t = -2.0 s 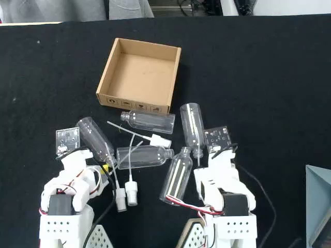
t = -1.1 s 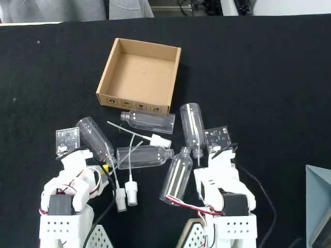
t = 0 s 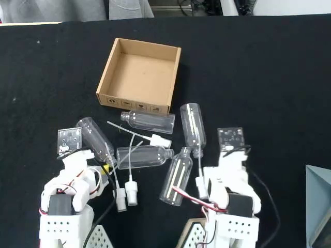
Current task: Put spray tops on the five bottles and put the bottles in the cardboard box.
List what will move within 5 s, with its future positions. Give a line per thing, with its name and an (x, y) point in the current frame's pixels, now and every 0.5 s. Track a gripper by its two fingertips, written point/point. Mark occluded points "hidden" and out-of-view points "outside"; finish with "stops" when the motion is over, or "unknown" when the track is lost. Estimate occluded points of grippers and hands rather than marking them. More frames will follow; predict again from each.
clear plastic bottle: (96, 140) (102, 129) stops
left gripper: (111, 166)/(107, 170) (108, 141)/(102, 143) (103, 148)/(98, 150) (98, 147)/(92, 150) stops
right gripper: (218, 177)/(224, 177) (221, 177)/(228, 177) (222, 172)/(231, 171) (227, 154)/(239, 151) (231, 132)/(247, 128) (222, 137)/(240, 132) (212, 142)/(232, 137) (199, 149)/(220, 145) (189, 161)/(210, 157) (183, 167)/(204, 164) (173, 172)/(194, 171)

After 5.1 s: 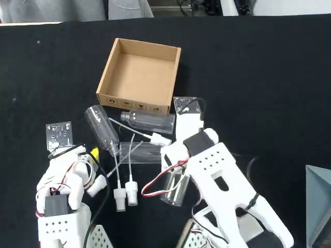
clear plastic bottle: (177, 178) (177, 178) (179, 179) (181, 179) (182, 178) (182, 176) (182, 169) (182, 163) (175, 147) (177, 139) (180, 133)
right gripper: (170, 173)/(191, 173) (169, 173)/(191, 173) (168, 174)/(192, 174) (168, 176)/(193, 175) (169, 175)/(193, 173) (170, 174)/(193, 171) (170, 168)/(193, 164) (169, 162)/(194, 159) (161, 144)/(187, 143) (165, 139)/(189, 137) (168, 135)/(192, 133)

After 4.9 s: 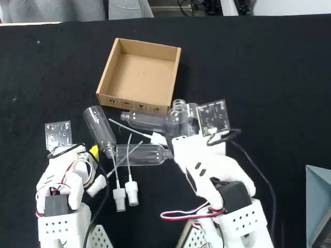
clear plastic bottle: (178, 133) (185, 133) (191, 134) (201, 137) (213, 138) (218, 138) stops
clear plastic bottle: (193, 129) (193, 129) (193, 129) (199, 125) (204, 122) stops
left gripper: (97, 144)/(92, 147) (97, 144)/(92, 147) (97, 144)/(92, 147) (97, 146)/(92, 149) (96, 144)/(90, 146) (98, 143)/(93, 145) (103, 151)/(96, 152) (105, 164)/(99, 162) (108, 174)/(99, 170) (109, 182)/(97, 175) (111, 189)/(94, 179)
right gripper: (167, 134)/(191, 133) (173, 136)/(197, 135) (179, 137)/(203, 138) (189, 140)/(212, 141) (200, 141)/(224, 144) (205, 141)/(228, 145) stops

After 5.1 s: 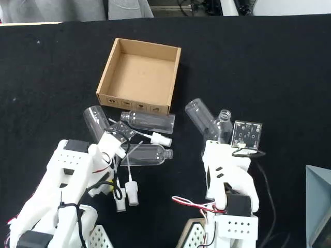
clear plastic bottle: (100, 131) (100, 131) (100, 131) (100, 129) (100, 128) (99, 127) (99, 127) (99, 127) (99, 127) (96, 127) (92, 127)
clear plastic bottle: (143, 154) (143, 156) (144, 158) (143, 157) (143, 157) (142, 157) (142, 157) (142, 157) (143, 157) (144, 161) (146, 165)
white spray top with tube: (108, 176) (105, 181) (94, 170) (91, 169) (88, 168) (87, 168) (86, 168) (86, 168) (86, 169) (88, 172) (90, 175)
white spray top with tube: (131, 180) (130, 180) (130, 180) (129, 180) (128, 180) (128, 180) (128, 180) (128, 180) (127, 180) (126, 182) (125, 184)
left gripper: (111, 189)/(94, 179) (102, 194)/(91, 185) (83, 184)/(76, 174) (82, 181)/(75, 172) (82, 177)/(73, 170) (82, 170)/(71, 168) (83, 161)/(68, 169) (80, 166)/(65, 183) (78, 165)/(65, 182) (80, 168)/(66, 185) (82, 171)/(67, 188)

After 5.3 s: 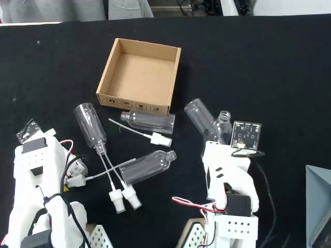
clear plastic bottle: (147, 167) (144, 162) stops
white spray top with tube: (92, 177) (89, 169) (88, 169) (88, 171) (87, 169) (85, 161) (84, 158) (83, 158) (83, 158) (83, 161) (83, 174)
left gripper: (83, 173)/(68, 190) (83, 168)/(68, 181) (81, 167)/(67, 176) (87, 166)/(63, 181) (94, 165)/(63, 189) (91, 159)/(62, 189) (83, 153)/(59, 185) (78, 146)/(57, 180) (77, 144)/(57, 179) (75, 146)/(56, 178) (66, 158)/(55, 178)

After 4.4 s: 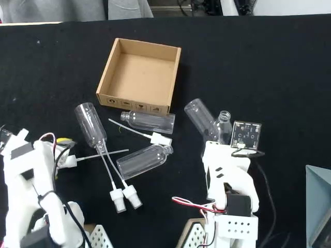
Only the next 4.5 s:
clear plastic bottle: (218, 139) (217, 140) (217, 140) (217, 140) (217, 140) (217, 140) (219, 141) (221, 142) (221, 143) (211, 143)
white spray top with tube: (83, 158) (83, 171) (83, 182) (83, 183) (72, 171) (63, 157) (60, 150) (59, 145) (63, 138) (73, 126)
white spray top with tube: (113, 188) (113, 188) (113, 188) (114, 192) (118, 196) stops
left gripper: (77, 143)/(56, 178) (68, 155)/(55, 178) (61, 165)/(54, 178) (61, 166)/(54, 179) (49, 151)/(43, 161) (36, 136)/(31, 145) (35, 128)/(30, 139) (37, 121)/(31, 134) (41, 116)/(35, 129) (51, 108)/(46, 119)
right gripper: (205, 142)/(228, 146) (205, 142)/(228, 147) (204, 142)/(228, 147) (204, 142)/(228, 147) (204, 142)/(228, 147) (204, 142)/(228, 147) (206, 143)/(229, 148) (208, 144)/(231, 149) (208, 145)/(231, 150) (199, 145)/(222, 149)

